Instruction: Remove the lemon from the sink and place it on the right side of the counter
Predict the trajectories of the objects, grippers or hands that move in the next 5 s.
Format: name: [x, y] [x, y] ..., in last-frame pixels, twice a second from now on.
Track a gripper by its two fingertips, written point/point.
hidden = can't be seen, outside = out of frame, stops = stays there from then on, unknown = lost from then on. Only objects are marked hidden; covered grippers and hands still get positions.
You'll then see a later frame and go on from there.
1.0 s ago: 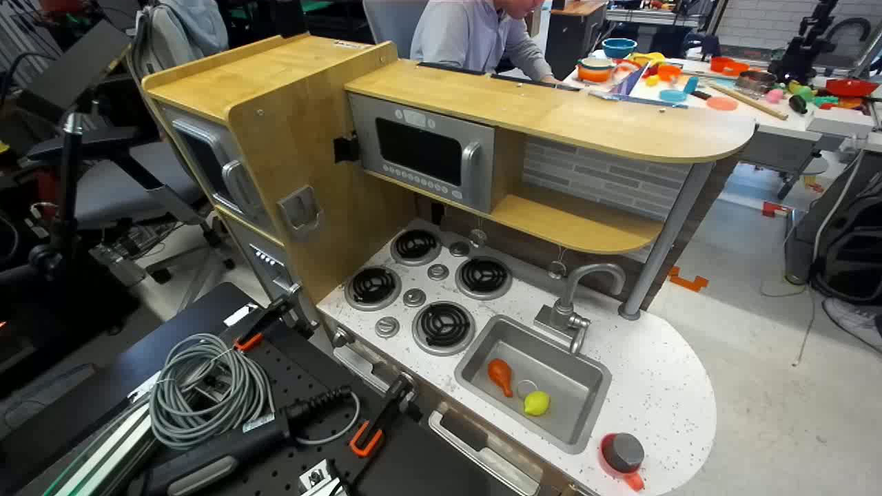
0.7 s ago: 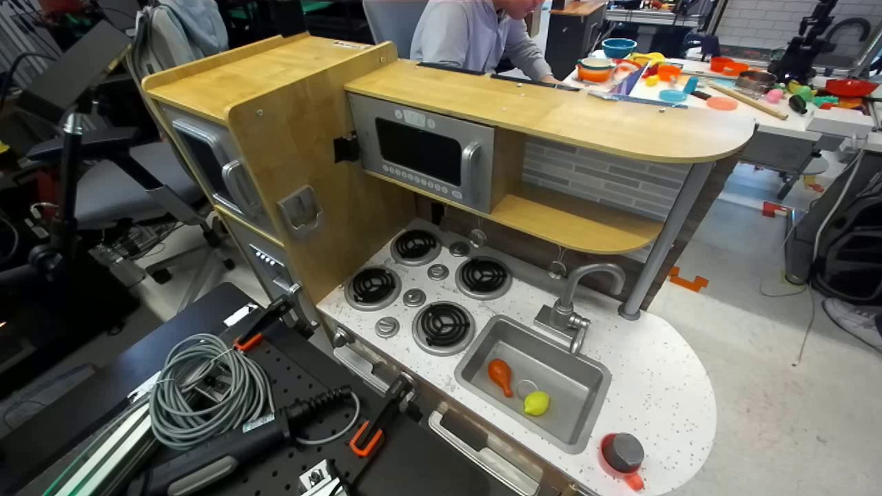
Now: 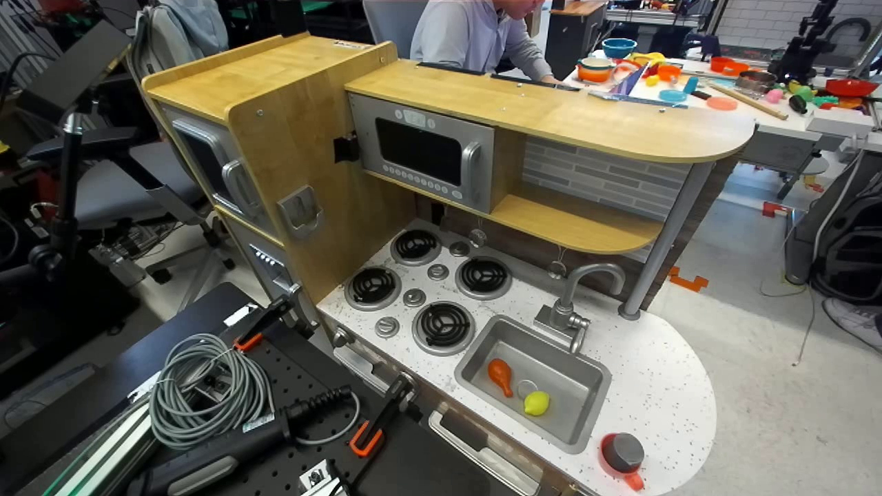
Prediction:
gripper: [295, 31]/[252, 2] [295, 31]/[252, 2] [295, 32]/[252, 4] [307, 30]/[257, 8] [325, 26]/[261, 15] [340, 22]/[267, 21] [426, 96]/[352, 87] [555, 276]/[483, 247] [575, 394]/[515, 357] [573, 443]/[524, 409] [577, 434]/[530, 406]

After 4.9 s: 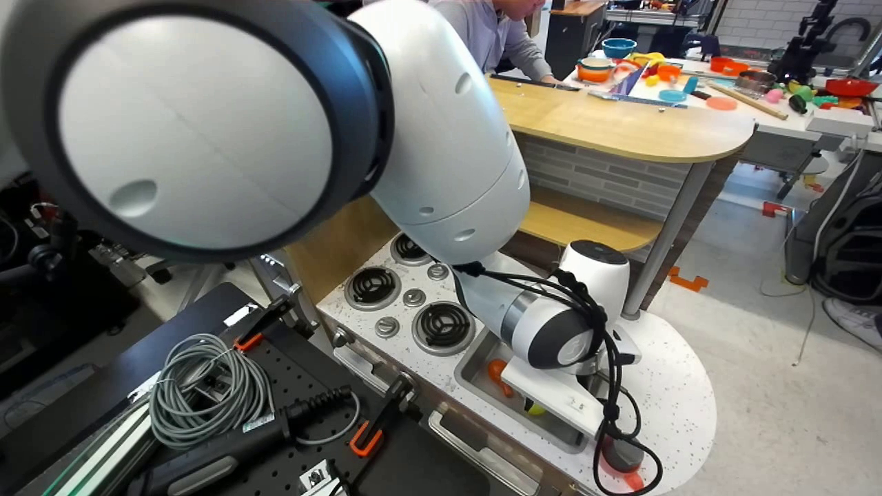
yellow lemon: [536, 402] [536, 402] [536, 405] hidden hidden hidden [652, 393] [669, 410] [672, 422] [656, 423] [646, 420]
gripper: [578, 439]/[531, 410] [567, 425]/[522, 400] [564, 432]/[520, 408] [553, 426]/[527, 412] [573, 421]/[552, 411] [619, 396]/[593, 384] [675, 415]/[646, 397] [688, 437]/[660, 418] [682, 445]/[657, 427] [660, 446]/[637, 429] [666, 447]/[628, 419]

